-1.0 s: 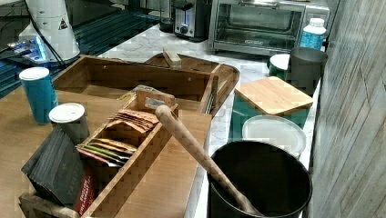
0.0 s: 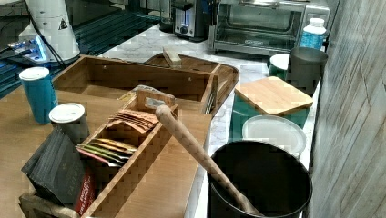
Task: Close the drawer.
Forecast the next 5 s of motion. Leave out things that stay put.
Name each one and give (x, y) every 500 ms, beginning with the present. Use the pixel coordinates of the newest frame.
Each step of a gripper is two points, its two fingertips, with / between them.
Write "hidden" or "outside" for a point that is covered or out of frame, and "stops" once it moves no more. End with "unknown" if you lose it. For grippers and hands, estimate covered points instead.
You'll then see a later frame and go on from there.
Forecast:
wooden drawer: (139, 86) (139, 86) (139, 86) (139, 86) (139, 86) (138, 87) (135, 92) (129, 100) (122, 111) hidden hidden
black robot gripper: (206, 23)/(209, 23) (190, 37)/(193, 36) (175, 50)/(178, 50) (162, 65)/(165, 64) (159, 68)/(162, 67) (157, 70)/(161, 68) (152, 74)/(156, 73) (146, 82)/(150, 81) (138, 93)/(145, 92) (132, 97)/(140, 96) (134, 96)/(142, 95)

